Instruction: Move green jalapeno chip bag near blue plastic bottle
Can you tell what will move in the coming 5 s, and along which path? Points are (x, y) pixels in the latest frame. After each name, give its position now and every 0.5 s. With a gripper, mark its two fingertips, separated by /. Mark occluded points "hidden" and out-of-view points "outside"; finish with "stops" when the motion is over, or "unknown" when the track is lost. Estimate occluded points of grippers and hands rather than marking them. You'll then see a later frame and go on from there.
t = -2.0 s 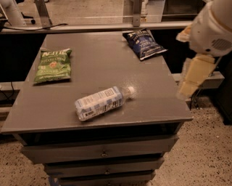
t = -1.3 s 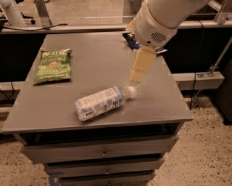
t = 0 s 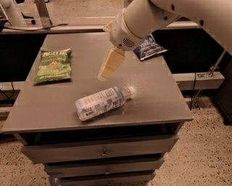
green chip bag: (54, 66) (54, 66) (54, 66) (54, 66) (54, 66) (53, 67) (52, 64) (58, 62) (74, 56) (94, 51) (109, 55)
robot gripper with yellow fingers: (102, 78)/(104, 29) (87, 73)/(96, 29) (71, 70)/(84, 33) (59, 71)/(74, 37) (47, 72)/(64, 40) (47, 69)/(61, 48) (53, 60)/(56, 56) (59, 56)/(62, 53) (74, 49)/(77, 46) (93, 44)/(95, 40) (108, 46)/(111, 42)

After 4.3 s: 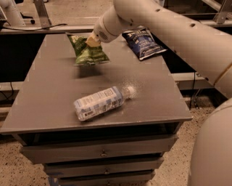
green chip bag: (87, 50) (105, 54) (115, 60) (120, 66) (118, 72) (116, 76) (115, 79) (114, 80) stops
blue-labelled plastic bottle: (104, 103) (104, 103) (104, 103) (104, 103) (104, 104) (105, 108) (104, 111) (104, 113) stops
robot gripper with yellow fingers: (87, 43)/(89, 40) (103, 45)/(106, 41) (114, 51)/(116, 46) (119, 57)/(121, 52) (117, 63)/(119, 57) (115, 67)/(118, 61) (114, 70)/(116, 63) (114, 74)/(117, 61) (117, 83)/(122, 51) (122, 87)/(129, 43) (128, 81)/(140, 38)

